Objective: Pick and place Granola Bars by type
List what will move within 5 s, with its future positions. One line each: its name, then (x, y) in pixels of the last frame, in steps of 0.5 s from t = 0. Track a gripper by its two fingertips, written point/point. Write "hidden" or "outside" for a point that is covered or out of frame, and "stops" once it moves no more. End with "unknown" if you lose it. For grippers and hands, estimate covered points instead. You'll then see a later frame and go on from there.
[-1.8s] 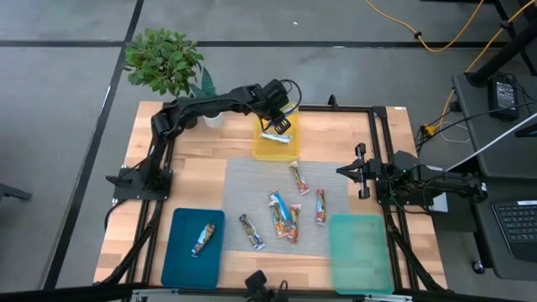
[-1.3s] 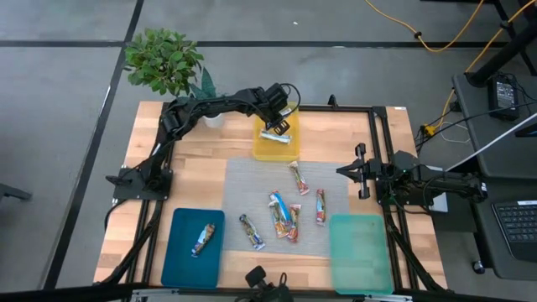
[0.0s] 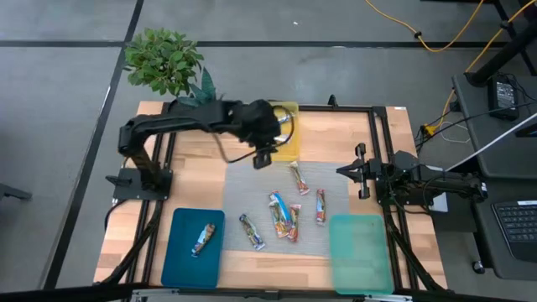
dark blue granola bar: (252, 232) (252, 232) (252, 232) (252, 232) (252, 232) (252, 232) (252, 231) (254, 223) (263, 205) (274, 185) (239, 178)
robot's left gripper: (276, 144)/(277, 150) (251, 186)/(250, 193) (248, 215)/(245, 221) (250, 217)/(245, 224) (257, 219)/(247, 230) (255, 222)/(245, 233) (251, 221)/(242, 231) (250, 218)/(246, 224) (252, 198)/(251, 200) (265, 180)/(264, 183) (223, 177)/(222, 179)

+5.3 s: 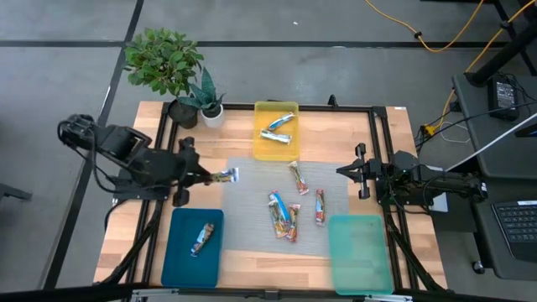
dark blue granola bar: (219, 177) (191, 212) (190, 222) (191, 228) (194, 232) stops
robot's left gripper: (212, 176)/(212, 178) (181, 212)/(181, 214) (179, 223)/(179, 225) (178, 233)/(179, 235) (183, 239)/(183, 240) (184, 246)/(185, 247) (182, 238)/(186, 243) (208, 196)/(210, 201) (228, 157)/(228, 157) (211, 161)/(211, 161) (211, 171)/(211, 171)

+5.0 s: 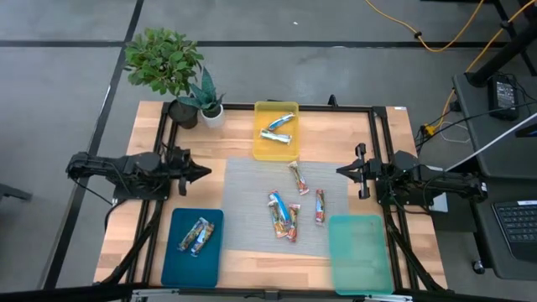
robot's right gripper: (336, 171)/(336, 170) (336, 171)/(336, 170) (336, 171)/(336, 170) (336, 171)/(336, 170) (336, 171)/(336, 170) (336, 171)/(336, 170) (337, 170)/(337, 169) (337, 170)/(337, 169) (347, 168)/(346, 162) (326, 169)/(328, 154) (306, 172)/(315, 161)

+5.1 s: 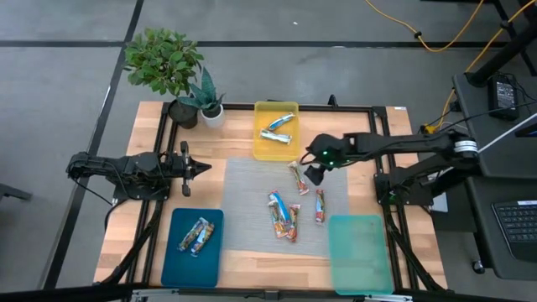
red and white granola bar: (299, 178) (299, 178) (299, 178) (298, 178) (299, 177) (302, 176) (315, 172) (338, 178) (363, 194) (379, 217) (370, 226)
robot's right gripper: (304, 174)/(313, 162) (300, 180)/(309, 169) (292, 181)/(301, 169) (294, 180)/(303, 168) (295, 178)/(299, 172) (298, 178)/(298, 178) (312, 171)/(313, 171) (332, 165)/(332, 165) (360, 200)/(360, 199) (372, 214)/(372, 214) (366, 226)/(366, 225)

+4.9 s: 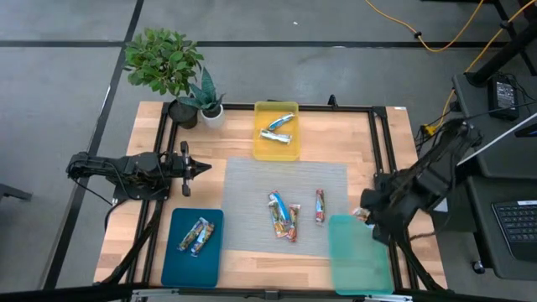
red and white granola bar: (373, 223) (359, 239) (359, 239) (357, 242) (356, 243) stops
robot's right gripper: (367, 223)/(367, 222) (356, 240)/(356, 239) (355, 239)/(356, 238) (356, 240)/(356, 237) (360, 242)/(362, 233) (330, 209)/(333, 200) (321, 195)/(326, 189) (314, 189)/(326, 179) (315, 197)/(327, 188) (316, 201)/(326, 193) (317, 204)/(325, 198)

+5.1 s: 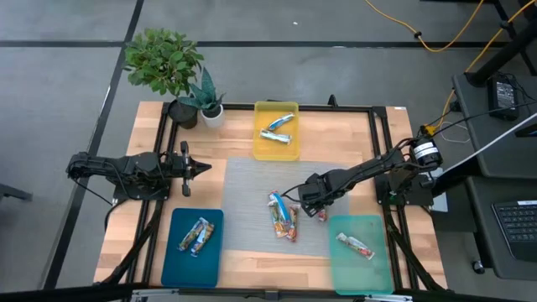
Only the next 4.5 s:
red and blue granola bar: (321, 206) (316, 200) (315, 179) (335, 185) (354, 191) (373, 219) (392, 251) (385, 260) (377, 270) (370, 279)
robot's right gripper: (318, 204)/(324, 199) (312, 195)/(314, 193) (311, 169)/(313, 167) (328, 167)/(329, 165) (348, 190)/(348, 187) (368, 219)/(367, 215) (381, 249)/(380, 246) (372, 263)/(371, 260) (366, 282)/(365, 280) (359, 280)/(358, 277)

